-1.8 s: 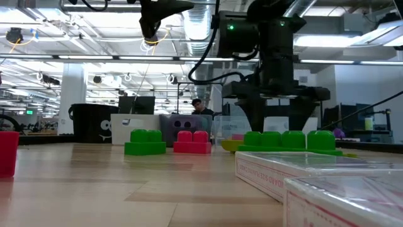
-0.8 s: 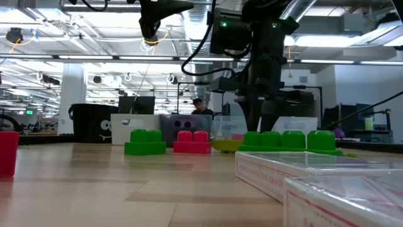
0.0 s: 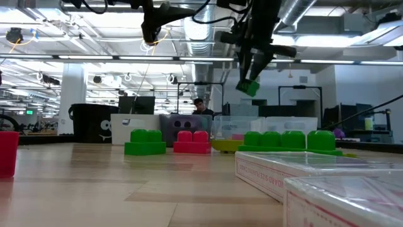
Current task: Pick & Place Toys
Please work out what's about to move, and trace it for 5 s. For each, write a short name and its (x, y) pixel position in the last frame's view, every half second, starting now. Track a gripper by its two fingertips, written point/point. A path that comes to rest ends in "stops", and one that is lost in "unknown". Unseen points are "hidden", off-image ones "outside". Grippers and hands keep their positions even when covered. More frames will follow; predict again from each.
small green block: (248, 88) (247, 96) (235, 116) (225, 132) stops
long green four-stud block: (290, 146) (290, 146) (290, 146) (290, 146) (290, 146) (290, 146) (281, 146) (272, 146) (260, 146) (255, 147) (258, 147)
robot's left gripper: (195, 7)/outside (194, 7)/outside (194, 7)/outside (195, 6)/outside (194, 19)/outside (197, 31)/(191, 1) (197, 32)/(191, 2) (197, 32)/(191, 2) (197, 33)/(192, 2) (196, 34)/(191, 3) (196, 36)/(191, 5)
robot's right gripper: (242, 83)/(247, 84) (242, 91)/(246, 92) (227, 86)/(237, 89) (218, 66)/(229, 73) (244, 29)/(255, 45) (298, 59)/(318, 74) (308, 124)/(329, 130) (316, 152)/(334, 150) (278, 146)/(298, 147) (262, 160)/(282, 161) (279, 170)/(295, 170)

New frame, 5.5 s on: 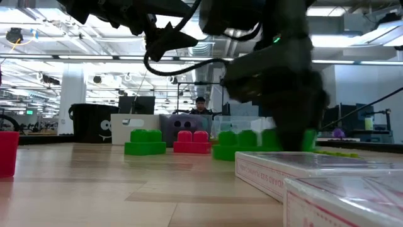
long green four-stud block: (264, 146) (236, 76) (234, 45) (231, 31) (223, 21) (216, 12) (212, 8) (211, 13) (201, 48) (175, 81) (142, 101)
robot's left gripper: (196, 37)/(192, 7) (195, 33)/(190, 5) (181, 31)/(181, 13) (167, 13)/outside (174, 3)/outside (191, 18)/outside (192, 16)/outside (189, 13)/outside (182, 34)/(178, 21) (154, 60)/(157, 59) (123, 51)/(128, 52)
robot's right gripper: (298, 164)/(305, 163) (261, 81)/(265, 88) (273, 53)/(275, 64) (252, 24)/(256, 36) (234, 18)/(240, 29) (232, 15)/(238, 28) (231, 15)/(237, 27) (227, 10)/(238, 30) outside/(248, 17) outside outside

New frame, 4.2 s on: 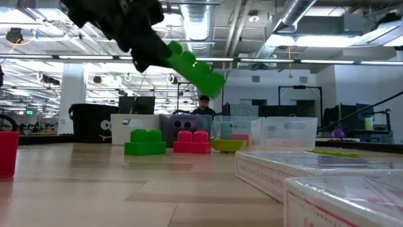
long green four-stud block: (194, 69) (162, 89) (129, 108) hidden hidden hidden hidden hidden hidden hidden hidden
square green block: (145, 143) (145, 143) (145, 143) (145, 143) (145, 143) (145, 143) (145, 143) (145, 143) (144, 143) (144, 143) (148, 86)
robot's left gripper: (172, 61)/(170, 53) (135, 44)/(140, 45) (121, 58)/(129, 60) (133, 74)/(143, 70) (128, 59)/(121, 34) (113, 97)/(111, 71) (108, 147)/(119, 126) (133, 142)/(153, 124) (139, 148)/(158, 138) (143, 154)/(156, 152) (157, 91)/(164, 86)
robot's right gripper: outside outside outside outside outside outside outside/(235, 2) outside/(237, 5) outside/(234, 12) (225, 3)/(232, 19) (220, 4)/(226, 18)

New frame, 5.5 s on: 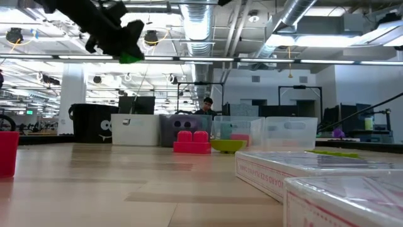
square green block: (130, 55) (144, 79) hidden hidden hidden hidden hidden hidden hidden hidden hidden
robot's left gripper: (136, 57)/(142, 56) (148, 82)/(155, 80) (152, 87)/(161, 84) (171, 72)/(176, 49) outside outside outside outside outside outside outside
robot's right gripper: outside/(219, 6) outside outside outside outside outside outside outside outside outside outside

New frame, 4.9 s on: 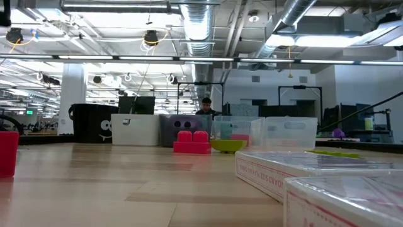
large red block: (5, 154) (5, 154) (5, 154) (5, 154) (5, 154) (5, 154) (9, 156) (25, 160) (45, 165) (49, 166) (49, 166)

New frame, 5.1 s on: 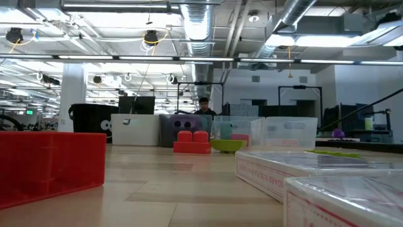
lime curved block: (229, 146) (229, 146) (229, 146) (228, 143) (227, 140) (227, 137) (242, 60) (246, 52) (241, 94) hidden hidden
robot's right gripper: outside outside/(219, 0) (219, 80)/(225, 91) (234, 117)/(238, 124) (226, 142)/(230, 141) (226, 143)/(229, 143) (236, 64)/(243, 69) (246, 29)/(254, 34) (228, 85)/(236, 88) (230, 101)/(245, 107) (199, 29)/(212, 50)

